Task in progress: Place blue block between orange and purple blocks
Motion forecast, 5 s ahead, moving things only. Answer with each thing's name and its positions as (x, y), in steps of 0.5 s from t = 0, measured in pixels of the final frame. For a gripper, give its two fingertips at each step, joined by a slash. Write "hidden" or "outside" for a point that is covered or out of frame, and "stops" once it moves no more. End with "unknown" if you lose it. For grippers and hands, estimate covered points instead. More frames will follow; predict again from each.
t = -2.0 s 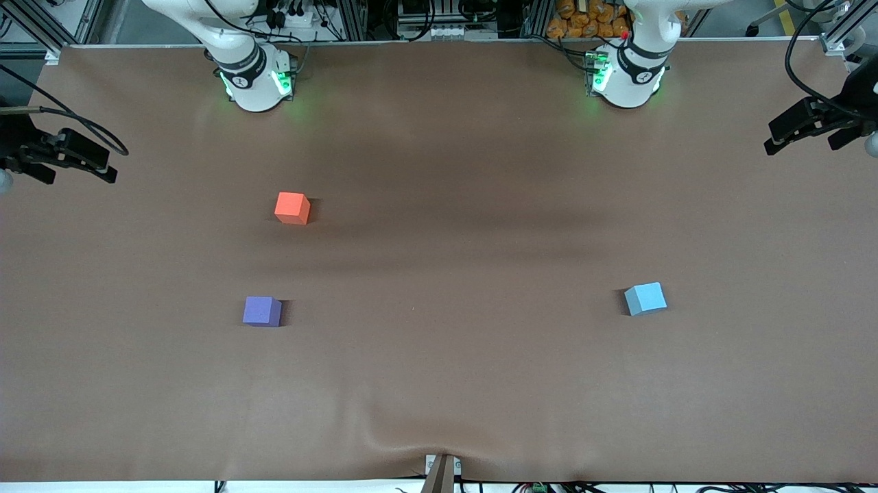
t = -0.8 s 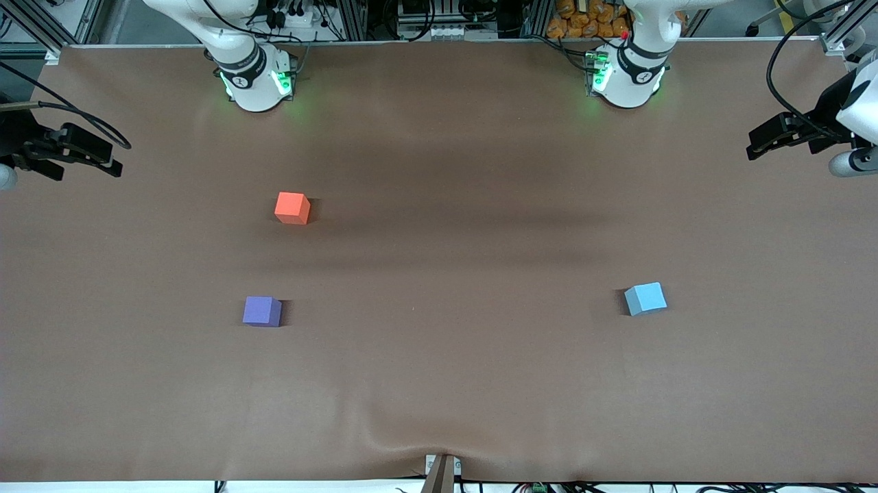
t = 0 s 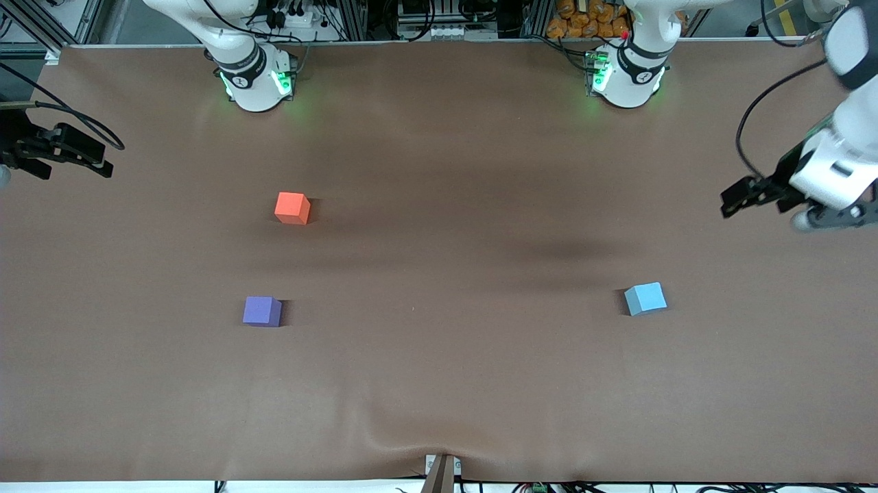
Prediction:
light blue block: (645, 299) (645, 299) (645, 299) (645, 299) (645, 299) (645, 299) (632, 298) (578, 276) (492, 240) hidden hidden
robot's left gripper: (725, 215)/(775, 210) (679, 268)/(720, 263) (647, 291)/(682, 286) (635, 293)/(670, 289) (631, 295)/(665, 291) (630, 300)/(663, 296) (631, 302)/(651, 300) (568, 277)/(587, 277) (478, 240)/(499, 244) (403, 210)/(425, 212) (382, 226)/(403, 225)

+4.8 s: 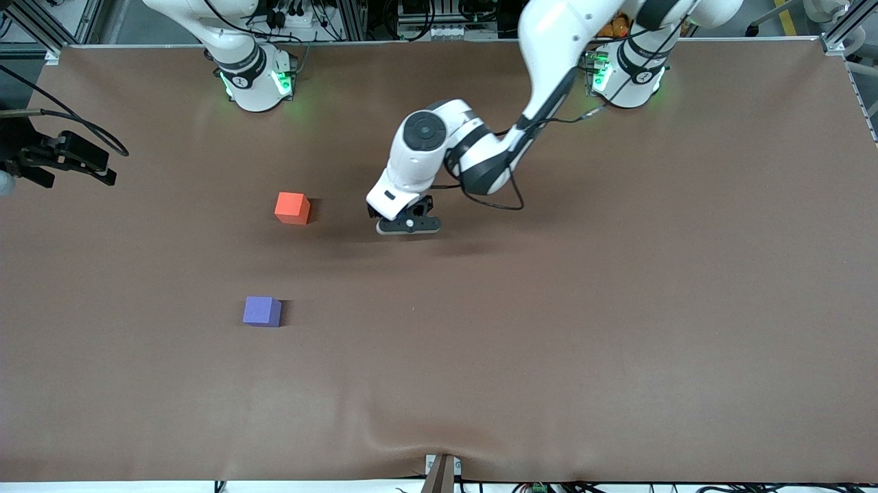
light blue block: hidden hidden (391, 240) (391, 240) (391, 240) (391, 240) (391, 240) hidden hidden (338, 255) (277, 258)
robot's left gripper: (382, 219)/(403, 218) (383, 237)/(403, 236) (370, 243)/(406, 241) (415, 227)/(459, 218) (538, 223)/(587, 204) (661, 219)/(720, 207) (712, 201)/(771, 194) (744, 177)/(801, 169) (755, 181)/(814, 173) (759, 185)/(817, 175) (783, 186)/(840, 174)
robot's right gripper: (54, 182)/(112, 180) (61, 187)/(117, 185) (72, 199)/(125, 197) (186, 220)/(233, 214) (305, 253)/(346, 243) (352, 262)/(389, 252) (361, 251)/(397, 242) (371, 244)/(406, 234) (376, 242)/(407, 233) (343, 250)/(364, 246) (242, 263)/(264, 261)

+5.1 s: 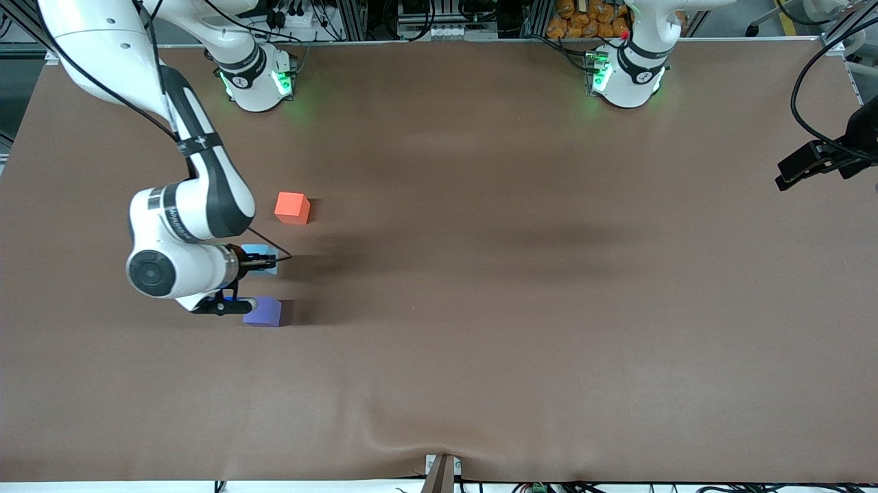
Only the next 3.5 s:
light blue block: (259, 259) (272, 256) stops
robot's left gripper: (782, 186)/(839, 174) (781, 181)/(838, 168) (772, 182)/(828, 170) (775, 182)/(833, 171) (758, 180)/(816, 170) (734, 163)/(789, 156) (739, 140)/(796, 134) (737, 144)/(793, 137)
robot's right gripper: (247, 259)/(269, 259) (260, 256)/(280, 257) (265, 256)/(285, 257) (249, 254)/(283, 257) (171, 264)/(215, 270) (85, 188)/(141, 192) (83, 157)/(140, 160) (48, 158)/(108, 159)

